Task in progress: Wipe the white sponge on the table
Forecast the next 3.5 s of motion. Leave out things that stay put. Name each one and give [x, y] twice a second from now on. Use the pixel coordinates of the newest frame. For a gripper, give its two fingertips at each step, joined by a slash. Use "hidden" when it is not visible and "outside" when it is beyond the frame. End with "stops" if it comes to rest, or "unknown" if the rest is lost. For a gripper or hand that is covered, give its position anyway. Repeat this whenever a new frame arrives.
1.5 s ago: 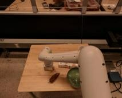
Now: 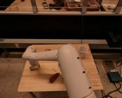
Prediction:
white sponge: [35, 68] [37, 73] [43, 73] [46, 70] [47, 65] [43, 64] [39, 65] [37, 68]
robot's right gripper: [37, 66]/[37, 67] [39, 71]/[39, 72] [46, 72]/[46, 73] [49, 69]/[49, 69] [49, 64]/[49, 65] [46, 63]/[46, 63] [41, 63]/[41, 64] [39, 66]/[39, 67]

